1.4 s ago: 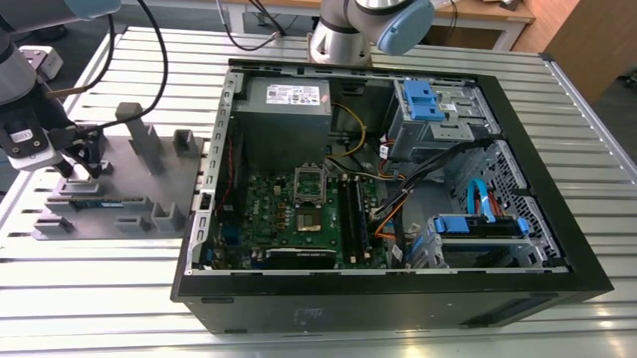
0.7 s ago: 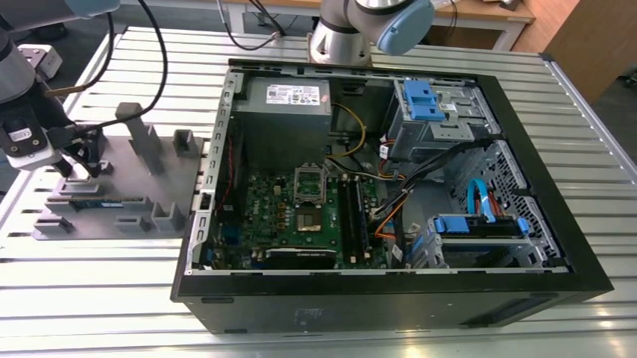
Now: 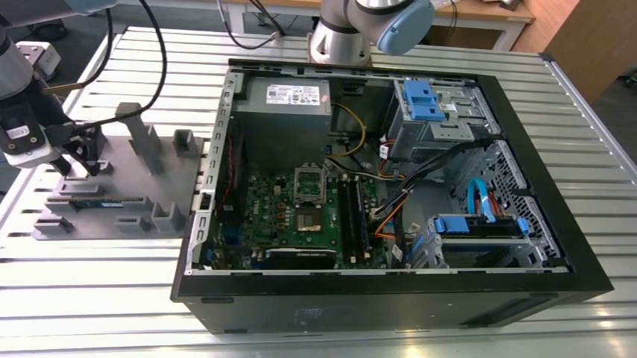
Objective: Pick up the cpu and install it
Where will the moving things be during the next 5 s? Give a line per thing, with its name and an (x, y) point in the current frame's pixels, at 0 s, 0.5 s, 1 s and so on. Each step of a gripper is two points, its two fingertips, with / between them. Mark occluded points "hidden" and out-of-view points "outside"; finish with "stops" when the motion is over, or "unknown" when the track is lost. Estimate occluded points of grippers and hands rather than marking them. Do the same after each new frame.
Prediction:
silver square CPU: (78, 170) (76, 169) (74, 167) (73, 165) (72, 164) (70, 162) (69, 160) (69, 160) (71, 163) stops

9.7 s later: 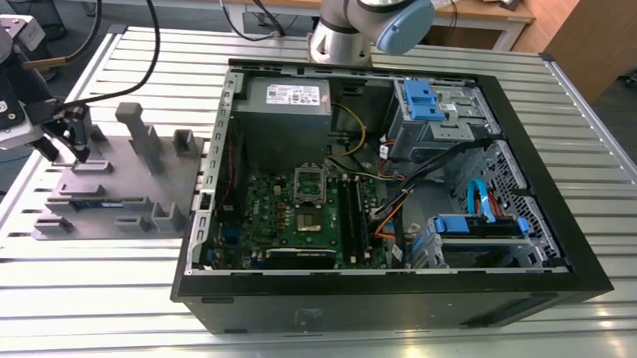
silver square CPU: (66, 156) (63, 152) (60, 149) (58, 147) (56, 144) (54, 142) (51, 138) (46, 133) (42, 129) (40, 126) (37, 123)
gripper: (90, 166)/(65, 166) (87, 162)/(61, 162) (85, 160)/(59, 160) (85, 160)/(59, 160) (83, 157)/(57, 158) (80, 153)/(53, 154) (76, 148)/(49, 149) (72, 144)/(44, 144) (69, 140)/(41, 140) stops

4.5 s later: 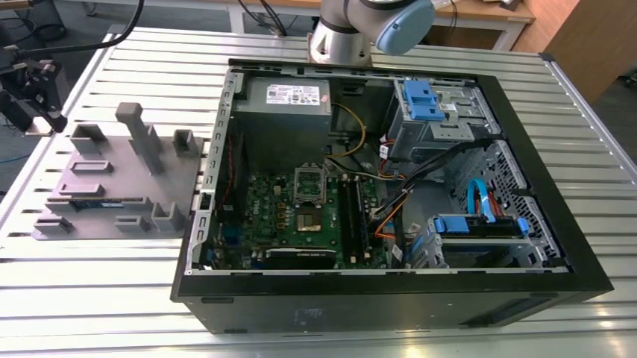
silver square CPU: (40, 126) (37, 123) (34, 120) (31, 116) (28, 113) (26, 110) (23, 107) (21, 104) (25, 104) (29, 104) (32, 104)
gripper: (68, 138)/(39, 139) (67, 138)/(39, 138) (66, 136)/(37, 137) (60, 130)/(31, 130) (55, 123)/(25, 124) (51, 118)/(20, 118) (50, 118)/(20, 118) (51, 117)/(21, 118) (57, 118)/(26, 118) stops

